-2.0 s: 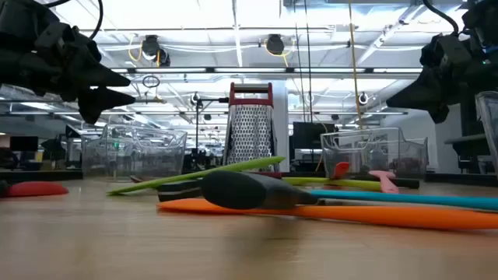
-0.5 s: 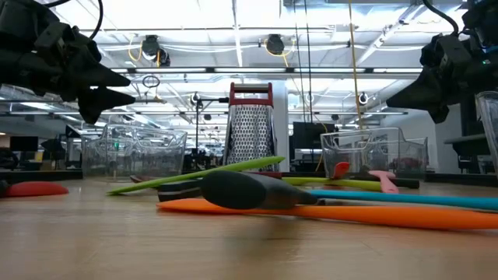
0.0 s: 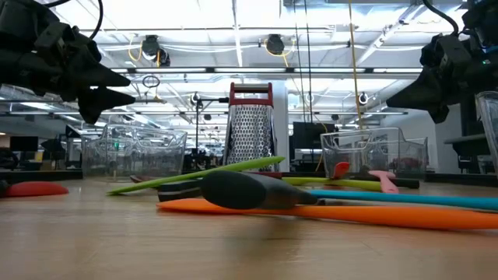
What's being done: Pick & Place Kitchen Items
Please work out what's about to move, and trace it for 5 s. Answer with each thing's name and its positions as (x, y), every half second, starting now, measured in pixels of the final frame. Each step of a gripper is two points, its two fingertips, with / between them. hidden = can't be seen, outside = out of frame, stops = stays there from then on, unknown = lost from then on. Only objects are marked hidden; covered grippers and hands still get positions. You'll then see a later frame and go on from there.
robot's left gripper: (135, 100)/(129, 84) (135, 100)/(129, 84) (135, 100)/(129, 84) (135, 100)/(129, 84) (138, 83)/(134, 59) (137, 70)/(132, 43) (100, 86)/(112, 56) (56, 71)/(83, 39) (72, 79)/(104, 53) outside outside

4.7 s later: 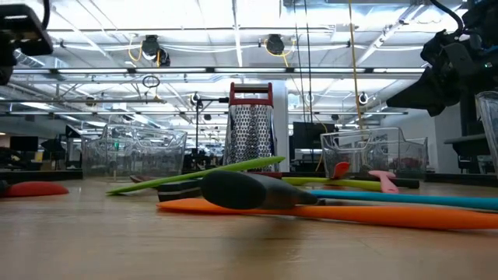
yellow plastic knife: hidden hidden hidden hidden hidden hidden hidden hidden hidden (11, 136) (48, 74)
robot's left gripper: outside outside outside outside outside outside outside outside outside outside (73, 81)/(74, 80)

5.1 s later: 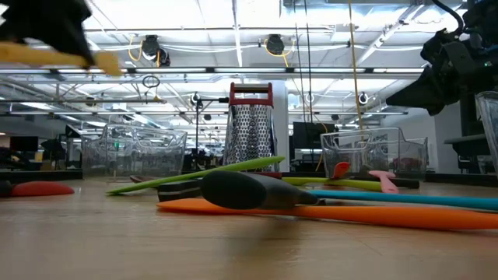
yellow plastic knife: (58, 58) hidden hidden hidden hidden (265, 3) (265, 5) (264, 7) (263, 9) (263, 11) (262, 14)
robot's left gripper: (96, 66)/(97, 66) outside outside outside outside outside outside outside outside stops
robot's right gripper: (386, 102)/(386, 102) (381, 80)/(381, 80) (380, 56)/(379, 56) (378, 54)/(378, 54) (358, 27)/(357, 29) (330, 8)/(323, 28) outside/(282, 13) outside/(268, 24) outside/(253, 8) outside/(253, 9) (254, 1)/(254, 3)

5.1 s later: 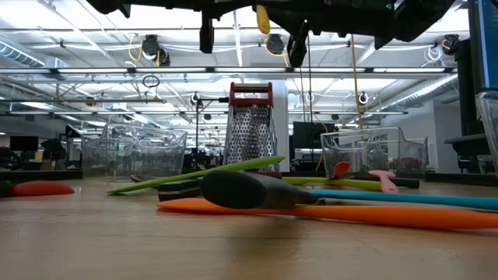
yellow plastic knife: (262, 14) (263, 18) (265, 24) (292, 36) (377, 28) (448, 21) hidden hidden hidden hidden hidden
robot's left gripper: outside (263, 5)/(263, 0) (259, 31)/(264, 5) (231, 31)/(236, 4) (197, 50)/(206, 31) (196, 52)/(205, 35) (196, 52)/(205, 35) (196, 53)/(205, 36) (196, 53)/(205, 35) (198, 49)/(208, 30) (202, 41)/(211, 22)
robot's right gripper: (254, 2)/(254, 4) (254, 9)/(254, 10) (254, 12)/(254, 14) (275, 44)/(276, 45) (364, 30)/(365, 31) outside outside outside outside outside outside

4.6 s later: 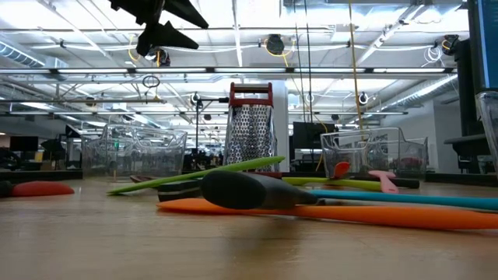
robot's left gripper: (200, 46)/(209, 27) (203, 41)/(212, 21) (203, 40)/(212, 21) (203, 40)/(212, 20) (204, 38)/(210, 18) (200, 34)/(201, 9) (194, 25)/outside (162, 41)/(171, 6) (137, 64)/(155, 37) (98, 78)/(127, 55) (26, 108)/(77, 93)
robot's right gripper: outside outside outside outside outside outside outside outside (379, 6)/(379, 6) (398, 10)/(398, 10) (407, 16)/(407, 16)

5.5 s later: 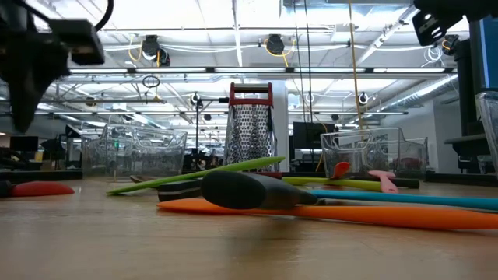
black-handled knife: (5, 189) (5, 189) (5, 189) (5, 189) (4, 188) (9, 173) (34, 134) (109, 61) hidden hidden hidden
robot's left gripper: outside/(17, 137) outside outside outside outside outside (18, 136)/(29, 134) (128, 71)/(134, 65) outside outside outside

